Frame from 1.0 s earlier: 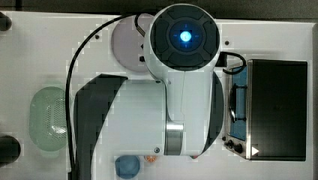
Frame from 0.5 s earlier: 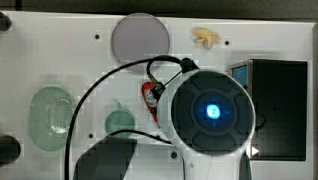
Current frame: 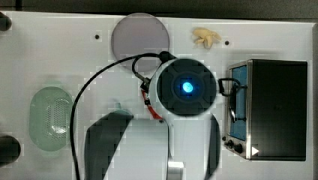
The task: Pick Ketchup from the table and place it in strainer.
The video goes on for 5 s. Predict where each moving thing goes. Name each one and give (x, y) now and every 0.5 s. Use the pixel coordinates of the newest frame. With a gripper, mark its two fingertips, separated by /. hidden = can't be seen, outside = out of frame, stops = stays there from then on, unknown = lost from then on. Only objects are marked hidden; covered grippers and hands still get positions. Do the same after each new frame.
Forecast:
red ketchup bottle: (153, 101) hidden (153, 101) (153, 101) (154, 101) (155, 97) (154, 96) (129, 96) (86, 111) (61, 114) (56, 114)
robot gripper: (152, 96)/(189, 103) (143, 94)/(172, 91) (142, 100)/(167, 96) (144, 103)/(165, 99) (145, 106)/(164, 102) (148, 104)/(163, 102) (147, 105)/(162, 102) (121, 108)/(141, 104) (77, 121)/(96, 119) (52, 127)/(69, 127) (48, 124)/(63, 126)

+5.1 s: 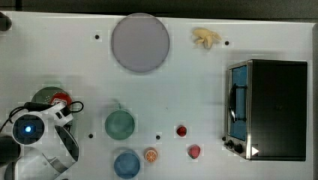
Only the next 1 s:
robot gripper: (48, 123)/(63, 126) (44, 123)/(70, 127) (48, 121)/(79, 122)

